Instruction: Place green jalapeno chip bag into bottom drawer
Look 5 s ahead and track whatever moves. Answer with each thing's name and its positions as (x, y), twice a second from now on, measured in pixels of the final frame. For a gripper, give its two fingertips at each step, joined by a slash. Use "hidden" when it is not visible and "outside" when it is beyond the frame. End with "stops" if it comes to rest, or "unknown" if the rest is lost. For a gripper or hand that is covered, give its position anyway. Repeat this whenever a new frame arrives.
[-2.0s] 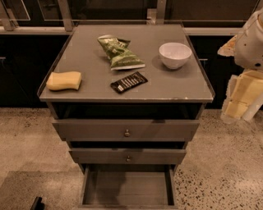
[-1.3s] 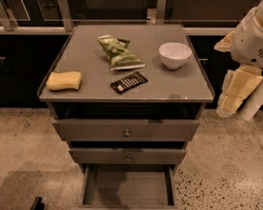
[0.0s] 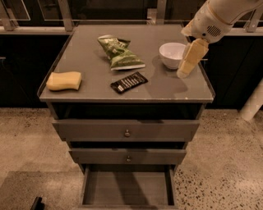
green jalapeno chip bag: (120, 53) (120, 53) (120, 53) (120, 53) (120, 53) (120, 53) (120, 52) (121, 52) (120, 53) (126, 46) (138, 27)
robot gripper: (181, 75)/(182, 32) (171, 68)/(176, 28) (153, 61)/(159, 25) (137, 59)/(142, 29) (126, 65)/(129, 43) (122, 69)/(122, 52) (122, 67)/(121, 56) (122, 66)/(120, 58) (121, 67)/(120, 59) (126, 59)/(125, 50) (135, 41)/(133, 32)

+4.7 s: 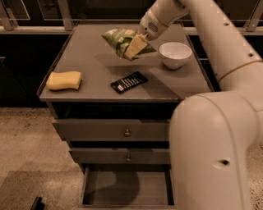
green jalapeno chip bag: (128, 43) (144, 18) (149, 11) (149, 13) (136, 16) (128, 26) (136, 54) (137, 66) (147, 93) (158, 120) (158, 128)
robot gripper: (128, 57)/(127, 48) (138, 34)/(137, 25) (142, 27)/(140, 18) (141, 30)/(139, 20) (123, 33)/(124, 25) (109, 44)/(112, 36) (114, 70)/(117, 63) (116, 80)/(119, 73) (126, 103)/(129, 96) (137, 126)/(140, 120) (138, 134)/(141, 128)

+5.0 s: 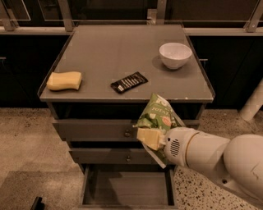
green jalapeno chip bag: (158, 128) (143, 151) (136, 164) (133, 171) (130, 178) (130, 182) (131, 185) (133, 188) (137, 188) (139, 187) (140, 186)
robot gripper: (138, 134)/(141, 128) (126, 156)/(129, 150) (121, 167)/(123, 162) (119, 173)/(121, 168) (117, 179)/(120, 174) (120, 181)/(122, 176) (122, 183)/(125, 178) (126, 184)/(128, 179) (129, 182)/(131, 178) (132, 180)/(134, 176) (134, 178)/(136, 175)

